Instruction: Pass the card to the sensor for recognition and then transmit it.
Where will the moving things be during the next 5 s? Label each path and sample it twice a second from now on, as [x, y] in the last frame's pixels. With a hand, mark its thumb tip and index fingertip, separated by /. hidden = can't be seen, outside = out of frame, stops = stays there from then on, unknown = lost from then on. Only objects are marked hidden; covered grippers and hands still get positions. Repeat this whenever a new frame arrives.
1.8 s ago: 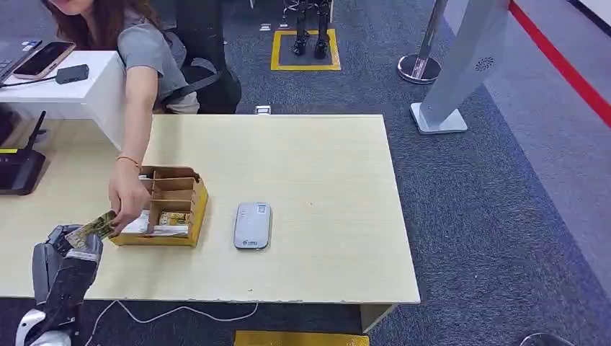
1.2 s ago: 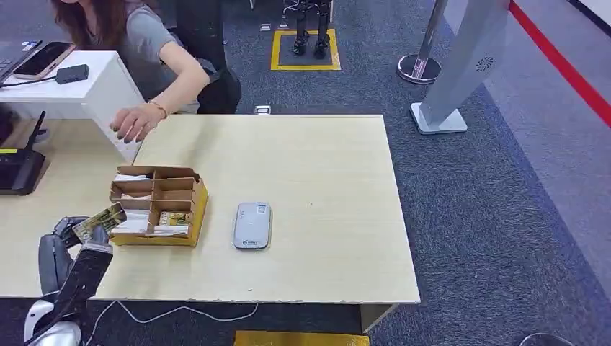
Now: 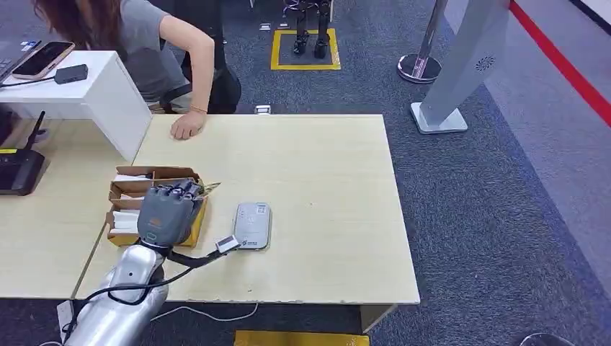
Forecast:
yellow-green printed card: [202, 190] [211, 195] [222, 200] [229, 203] [225, 205] [227, 207] [230, 207] [232, 206] stops
robot hand: [200, 196]/[199, 187] [208, 200]/[209, 192] [220, 203]/[221, 194] [227, 206]/[225, 195] [223, 208]/[221, 197] [225, 210]/[224, 200] [227, 210]/[227, 200] [229, 209]/[229, 200] [234, 210]/[234, 202] stops

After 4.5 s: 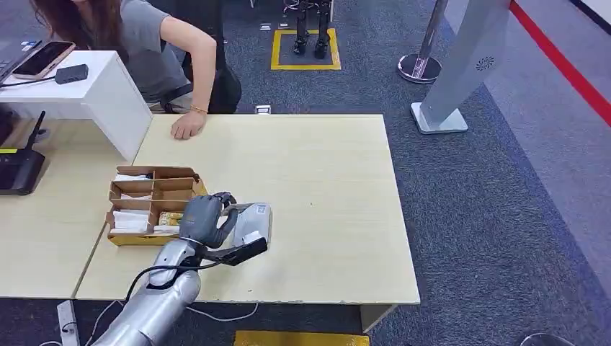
yellow-green printed card: [237, 207] [237, 207] [237, 207] [244, 182] [250, 168] [256, 170] [261, 180] [264, 188] [258, 193] [255, 198] [255, 199]
robot hand: [234, 210]/[234, 202] [234, 210]/[234, 202] [234, 210]/[234, 202] [242, 184]/[243, 177] [248, 169]/[249, 162] [253, 171]/[254, 163] [259, 182]/[260, 173] [263, 190]/[264, 180] [259, 195]/[260, 185] [257, 200]/[259, 189] [257, 201]/[259, 190]

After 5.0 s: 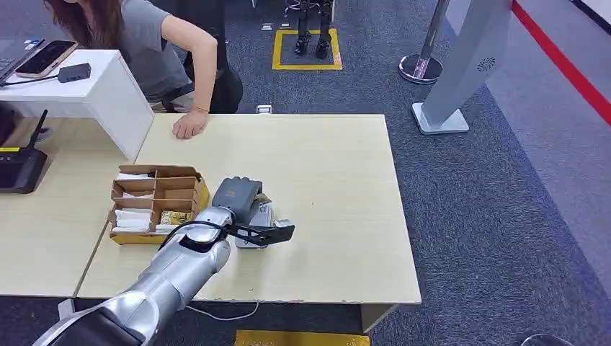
yellow-green printed card: [255, 199] [261, 204] [250, 176] [242, 155] [189, 139] [155, 138] [138, 139] [156, 129] [168, 127] [163, 129] [161, 130]
robot hand: [257, 201]/[259, 190] [264, 205]/[267, 194] [256, 178]/[258, 169] [247, 159]/[249, 150] [192, 144]/[195, 135] [158, 142]/[158, 133] [140, 142]/[140, 133] [144, 160]/[137, 105] [148, 155]/[139, 101] [158, 147]/[145, 91] [158, 146]/[144, 90]
human hand on the right: [176, 127]/[176, 134] [176, 127]/[176, 134] [176, 127]/[176, 134] [203, 125]/[205, 134] [202, 126]/[204, 145] [169, 131]/[170, 142] [148, 133]/[145, 140] [161, 122]/[164, 128] [169, 122]/[175, 127] [164, 124]/[170, 130] [188, 131]/[188, 139]

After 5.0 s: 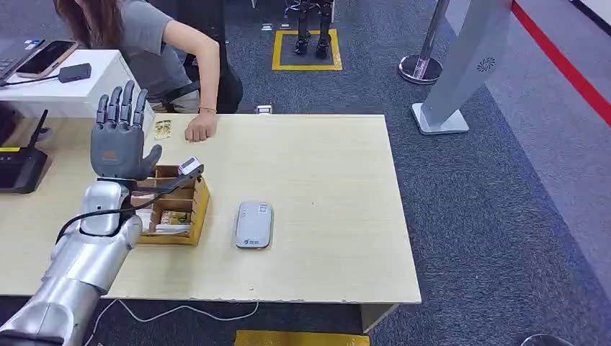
robot hand: [158, 146]/[144, 90] [158, 146]/[144, 90] [160, 163]/[138, 109] [162, 215]/[107, 169] [154, 215]/[91, 170] [157, 222]/[107, 173] [168, 234]/[136, 179] [174, 242]/[150, 185] [177, 250]/[165, 193] [180, 257]/[180, 200] [179, 260]/[181, 203]
human hand on the left: outside outside outside outside outside outside [29, 25]/[29, 39] [29, 46]/[33, 67] stops

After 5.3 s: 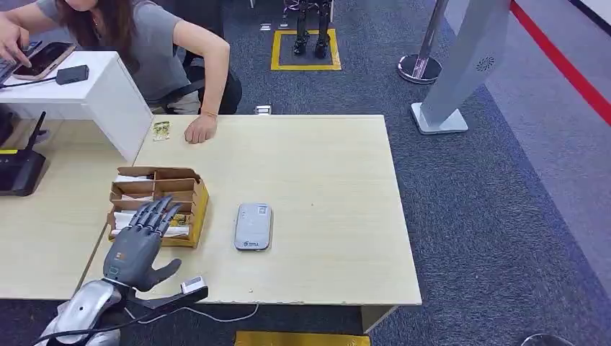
robot hand: [178, 261]/[180, 205] [177, 262]/[180, 205] [168, 262]/[172, 209] [167, 259]/[172, 209] [168, 256]/[173, 207] [168, 254]/[174, 206] [161, 255]/[167, 206] [156, 255]/[161, 205] [160, 251]/[164, 200] [163, 245]/[164, 209] [164, 238]/[163, 221]
human hand on the left: [25, 46]/[30, 66] [25, 44]/[29, 62] [32, 37]/[44, 56] [27, 44]/[24, 64] [28, 45]/[25, 67] [30, 43]/[32, 65] [27, 41]/[31, 59] [32, 39]/[37, 58] [33, 40]/[40, 59] [32, 38]/[39, 57] [31, 36]/[39, 54]

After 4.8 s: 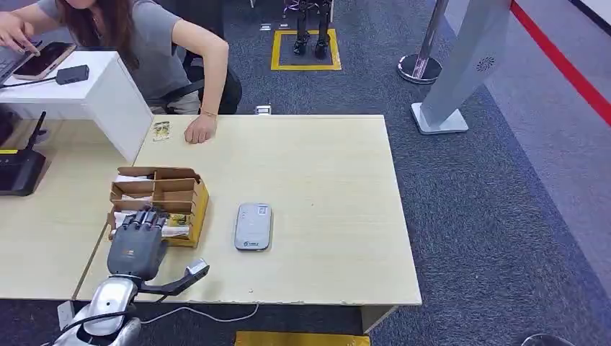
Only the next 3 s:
white printed card: hidden [166, 231] [165, 227] [131, 196] [116, 170] [125, 146] [142, 146]
robot hand: [164, 240]/[163, 219] [163, 235]/[163, 224] [162, 231]/[162, 222] [130, 201]/[130, 192] [115, 176]/[115, 166] [123, 153]/[125, 142] [141, 153]/[144, 142]
human hand on the right: [187, 133]/[187, 141] [187, 133]/[187, 141] [187, 133]/[187, 141] [186, 133]/[186, 141] [186, 133]/[186, 141] [182, 132]/[184, 141] [171, 122]/[174, 137]
human hand on the left: [31, 35]/[39, 54] [31, 36]/[39, 54] [31, 36]/[41, 55] [25, 19]/[27, 34] outside outside outside

